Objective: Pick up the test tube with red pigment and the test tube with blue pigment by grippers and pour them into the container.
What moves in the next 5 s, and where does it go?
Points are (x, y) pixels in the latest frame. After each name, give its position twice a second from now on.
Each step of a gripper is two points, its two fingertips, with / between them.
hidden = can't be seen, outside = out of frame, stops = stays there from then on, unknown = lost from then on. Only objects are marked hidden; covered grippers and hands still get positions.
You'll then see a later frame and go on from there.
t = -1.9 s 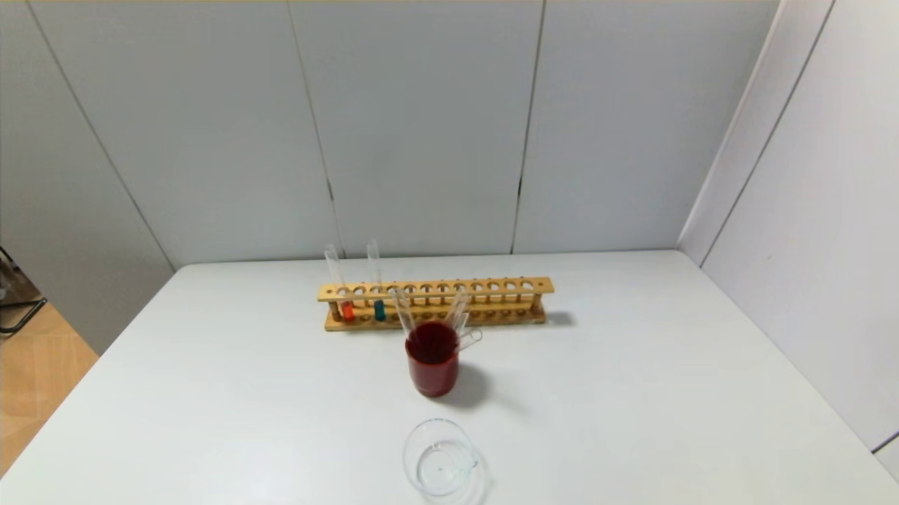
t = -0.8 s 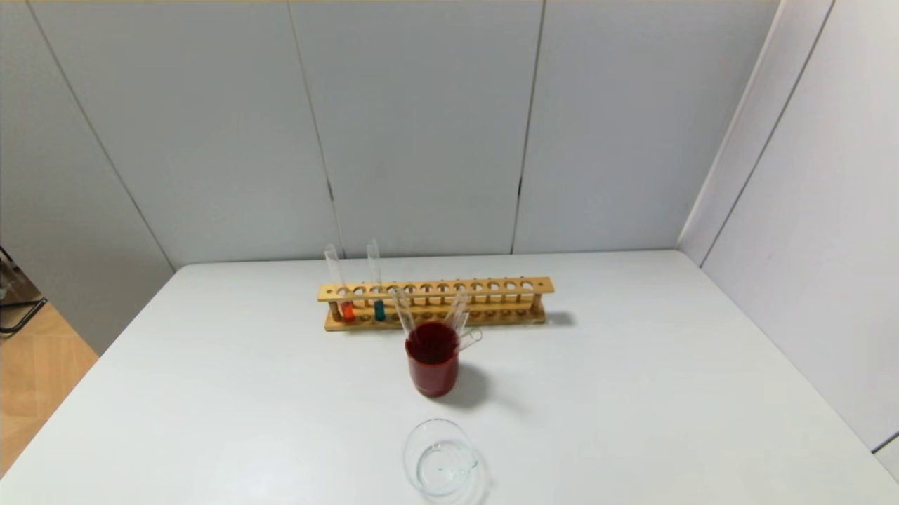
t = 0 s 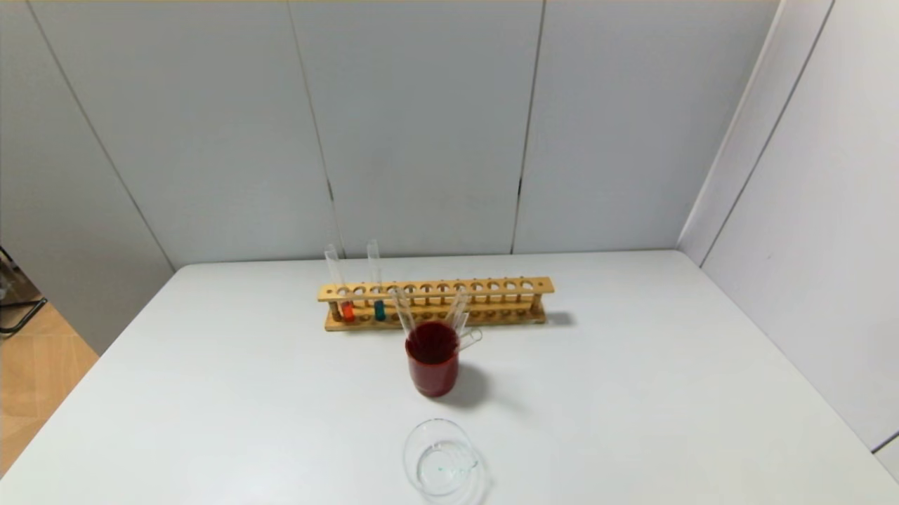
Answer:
robot's left gripper: outside outside/(16, 292) (131, 206)/(205, 215) (218, 218)/(280, 229) (259, 249)/(313, 262) (291, 271)/(341, 285) (300, 276)/(348, 287) (308, 268)/(356, 278) (312, 265)/(359, 274) (324, 268)/(351, 273) (337, 270)/(344, 271)

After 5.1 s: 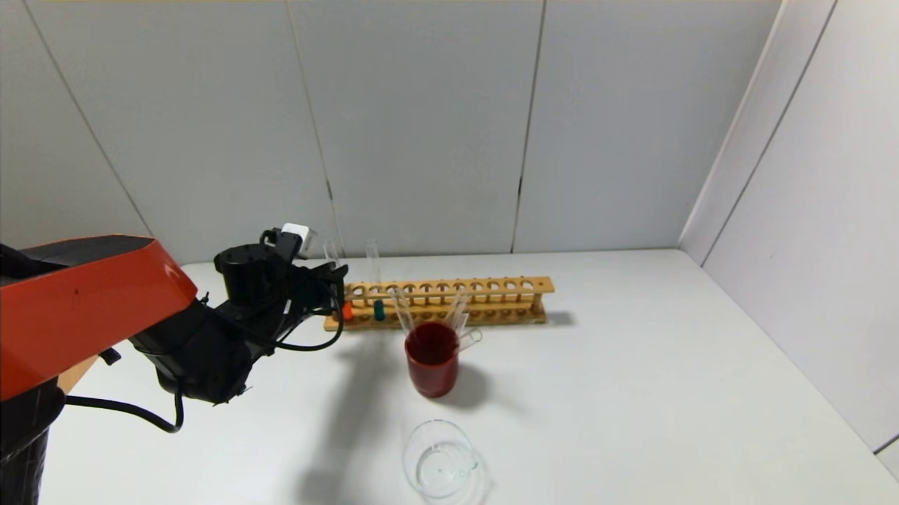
test tube with red pigment: (339, 282) (321, 246) (273, 276) (222, 311) (188, 354) (246, 392) hidden hidden (343, 411) (344, 416) (354, 409)
robot's left gripper: (336, 269)/(344, 270) (322, 237)/(330, 238) (279, 171)/(289, 172) (220, 215)/(232, 219) (196, 333)/(207, 341) (254, 373)/(262, 385) (314, 384)/(321, 398) (350, 394)/(354, 408) (361, 404)/(362, 418) (364, 414)/(363, 427) (375, 403)/(372, 415)

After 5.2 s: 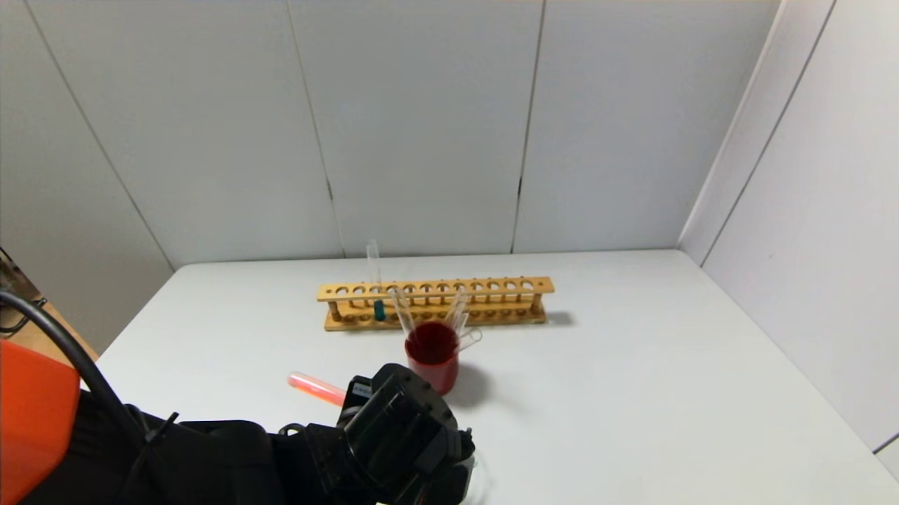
test tube with red pigment: (360, 405) (362, 409) (365, 409) (369, 404) (373, 398) (376, 392) (379, 385) (381, 379) (360, 381) hidden hidden
robot's left gripper: (381, 405)/(377, 418) (381, 410)/(377, 422) (383, 410)/(379, 422) (386, 399)/(381, 410) (387, 400)/(382, 411) (389, 393)/(383, 404) (393, 384)/(387, 393) (395, 386)/(388, 395) (381, 381)/(378, 393) (395, 351)/(403, 362) (402, 269)/(414, 273)

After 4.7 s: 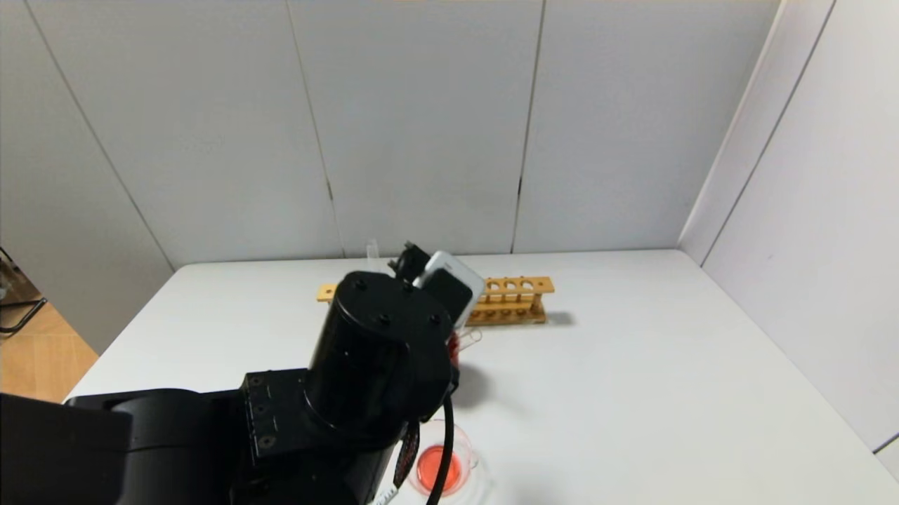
robot's left gripper: (411, 313)/(422, 321) (409, 270)/(421, 274) (435, 274)/(446, 276) (439, 290)/(449, 292) (436, 298)/(449, 301) (413, 280)/(468, 293) (335, 244)/(412, 257) (264, 286)/(343, 285) (288, 305)/(361, 301) (307, 283)/(372, 280) (325, 282)/(385, 279)

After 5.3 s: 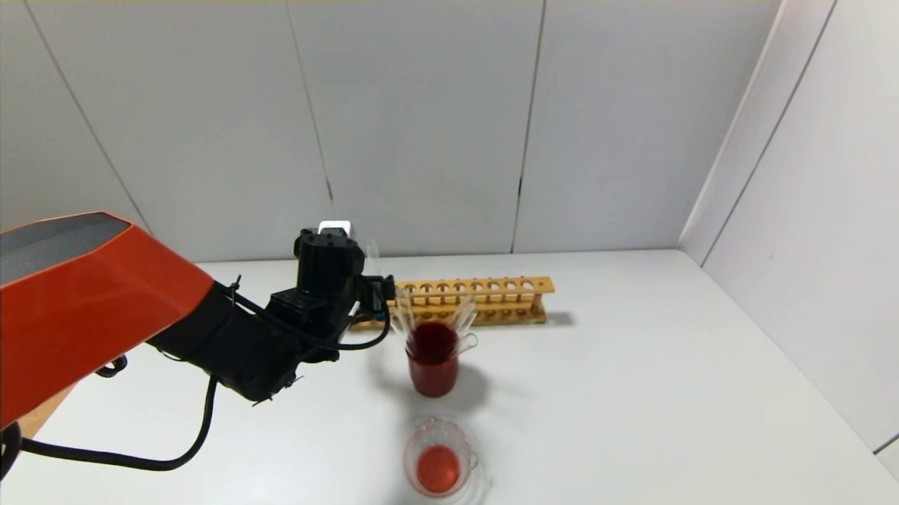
test tube with blue pigment: (377, 281) (377, 281) (377, 281) hidden hidden (354, 204) (308, 177) (280, 293) (292, 361) (312, 383) (327, 394)
robot's left gripper: (332, 280)/(390, 279) (340, 278)/(394, 278) (348, 278)/(396, 279) (373, 280)/(383, 280) (374, 272)/(382, 273) (357, 196)/(366, 198) (305, 176)/(317, 179) (267, 294)/(278, 301) (308, 352)/(315, 363) (334, 372)/(336, 384) (354, 404)/(354, 417)

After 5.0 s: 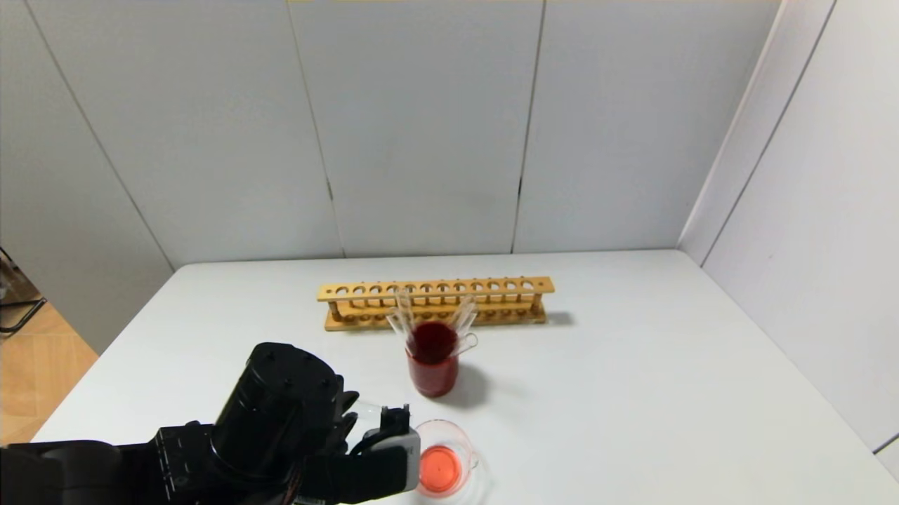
test tube with blue pigment: (327, 394) (339, 393) (350, 392) (356, 389) (366, 397) (369, 401) (370, 401) (372, 398) stops
robot's left gripper: (354, 404)/(354, 417) (346, 402)/(344, 414) (356, 395)/(353, 407) (357, 387)/(354, 398) (372, 393)/(368, 404) (369, 396)/(365, 406) (368, 391)/(363, 402) (372, 386)/(367, 397) (379, 388)/(375, 398) (375, 391)/(370, 400) (380, 397)/(374, 407)

